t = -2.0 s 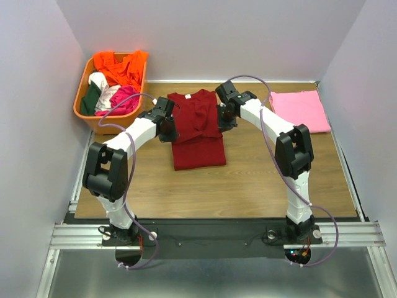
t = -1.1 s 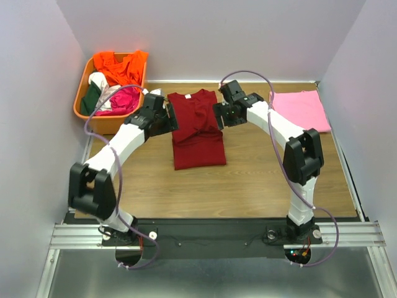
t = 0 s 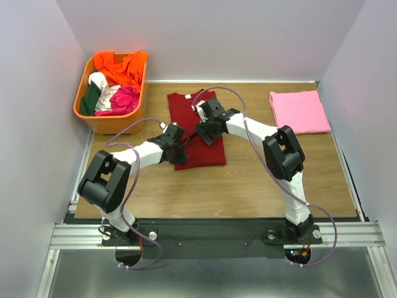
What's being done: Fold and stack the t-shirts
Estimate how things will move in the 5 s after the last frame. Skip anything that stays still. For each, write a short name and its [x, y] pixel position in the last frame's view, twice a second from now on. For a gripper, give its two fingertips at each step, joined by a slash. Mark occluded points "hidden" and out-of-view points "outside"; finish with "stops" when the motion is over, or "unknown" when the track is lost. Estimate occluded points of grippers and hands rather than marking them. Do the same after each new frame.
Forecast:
dark red t-shirt: [197, 130] [197, 130] [197, 130] [197, 130] [197, 130] [197, 130] [198, 130] [198, 132] [199, 139] [200, 146] [201, 149]
robot's left gripper: [184, 161]/[186, 160] [184, 161]/[186, 161] [185, 145]/[187, 145] [180, 163]/[180, 163] [179, 159]/[179, 159] [181, 163]/[181, 163] [180, 154]/[180, 154] [184, 135]/[184, 135] [185, 142]/[185, 142] [176, 156]/[182, 153] [172, 166]/[180, 163]
robot's right gripper: [210, 139]/[223, 127] [207, 115]/[222, 105] [216, 122]/[219, 122] [220, 161]/[220, 161] [216, 149]/[216, 149] [198, 168]/[198, 168] [199, 152]/[199, 152] [208, 137]/[208, 137] [216, 145]/[216, 145] [229, 149]/[230, 149] [237, 158]/[246, 159]

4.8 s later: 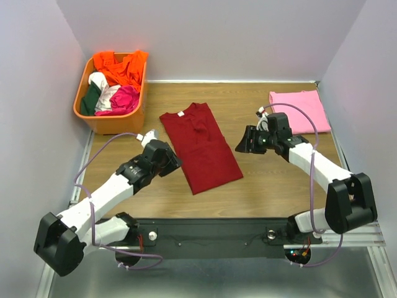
robot's left gripper: [173, 166]/[181, 162] [177, 152]/[185, 150] [181, 150]/[181, 150] [178, 149]/[178, 149] [170, 154]/[174, 153] [186, 160]/[191, 159] [194, 185]/[194, 185] [185, 191]/[186, 190] [180, 164]/[180, 164] [170, 168]/[176, 166] [180, 200]/[194, 195]
robot's right gripper: [235, 150]/[243, 150] [239, 161]/[248, 162] [240, 165]/[249, 166] [240, 165]/[250, 165] [240, 166]/[250, 166] [234, 166]/[238, 166] [231, 169]/[235, 169] [226, 156]/[229, 156] [218, 147]/[218, 147] [221, 150]/[221, 150] [229, 181]/[237, 181]

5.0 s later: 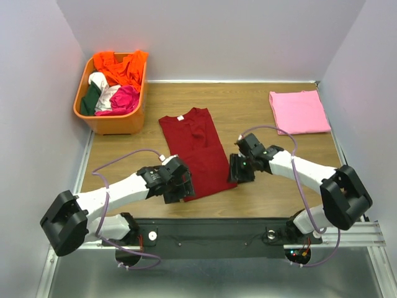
dark red t-shirt: [198, 155] [198, 155] [198, 155] [199, 155] [206, 159] [202, 165] [199, 154] [197, 147] [197, 143] [198, 138] [198, 136]
robot's left gripper: [179, 200]/[194, 195] [181, 201]/[192, 196] [184, 201]/[188, 199] [189, 199]/[189, 199] [190, 204]/[190, 204] [188, 204]/[188, 204] [175, 166]/[175, 166] [165, 143]/[165, 143] [167, 136]/[167, 136] [169, 133]/[169, 133] [164, 126]/[171, 123]
robot's right gripper: [229, 181]/[237, 181] [234, 184]/[242, 186] [232, 184]/[239, 185] [233, 183]/[233, 183] [243, 188]/[243, 188] [241, 178]/[241, 178] [226, 140]/[226, 140] [219, 122]/[219, 122] [220, 124]/[220, 124] [219, 118]/[219, 118] [223, 112]/[226, 112]

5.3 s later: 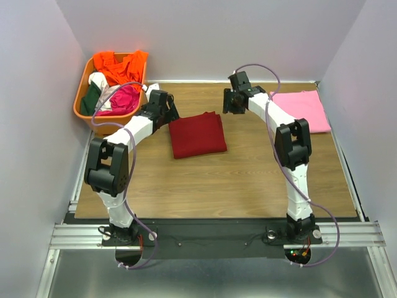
dark red t-shirt: [198, 135] [201, 138] [210, 153] [209, 161] [208, 166] [208, 166] [208, 166] [208, 166] [208, 165] [210, 162] [210, 160]
robot's left gripper: [160, 121]/[175, 116] [174, 146]/[189, 143] [184, 169]/[197, 168] [167, 159]/[183, 155] [169, 148]/[183, 147] [173, 147]/[187, 149] [175, 150]/[187, 152] [181, 152]/[184, 153] [183, 152]/[183, 152] [188, 140]/[188, 140] [189, 142]/[189, 142]
robot's right gripper: [225, 113]/[233, 113] [222, 142]/[230, 143] [227, 168]/[233, 169] [229, 147]/[235, 147] [223, 135]/[230, 134] [220, 138]/[224, 137] [221, 140]/[223, 140] [222, 141]/[222, 141] [224, 140]/[224, 140] [230, 132]/[230, 132] [232, 142]/[232, 142]

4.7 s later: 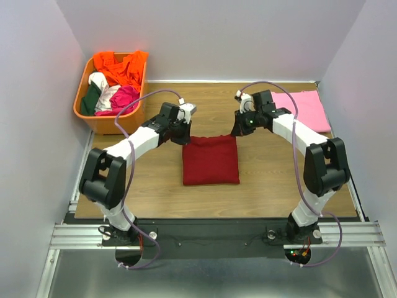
robot's left gripper: [190, 141]/[190, 141] [188, 141]/[189, 142] [182, 125]/[192, 125] [190, 142]/[190, 142] [184, 140]/[194, 138] [190, 171]/[193, 170] [173, 155]/[184, 151] [164, 156]/[177, 151] [187, 153]/[191, 152] [190, 161]/[191, 161] [187, 151]/[204, 150]
robot's right gripper: [231, 134]/[231, 134] [232, 140]/[233, 140] [227, 125]/[230, 125] [228, 145]/[228, 145] [228, 140]/[230, 140] [228, 178]/[229, 178] [210, 142]/[212, 142] [200, 160]/[201, 161] [203, 154]/[204, 154] [209, 175]/[210, 176] [228, 145]/[240, 145]

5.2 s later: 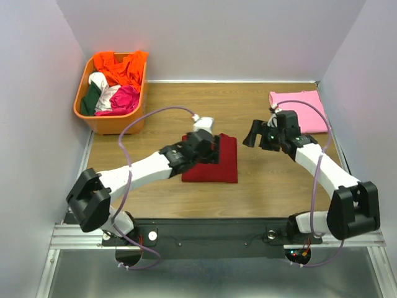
dark red t-shirt: [210, 159] [210, 159] [210, 159] [210, 159] [210, 158] [210, 159] [213, 157] [233, 134] [255, 121] [272, 114] [279, 110]
robot's left gripper: [203, 152]/[219, 154] [231, 175]/[241, 184] [233, 178]/[238, 183] [234, 180]/[234, 180] [234, 170]/[234, 170] [236, 172]/[236, 172] [232, 167]/[244, 174] [168, 123]/[186, 124] [156, 142]/[172, 142] [158, 144]/[174, 145] [158, 145]/[174, 146]
robot's right gripper: [243, 143]/[259, 146] [265, 156]/[284, 162] [267, 157]/[285, 164] [260, 156]/[277, 164] [238, 157]/[249, 168] [224, 152]/[231, 163] [224, 158]/[224, 158] [246, 127]/[246, 127] [269, 112]/[269, 112] [287, 107]/[287, 107] [291, 93]/[291, 93]

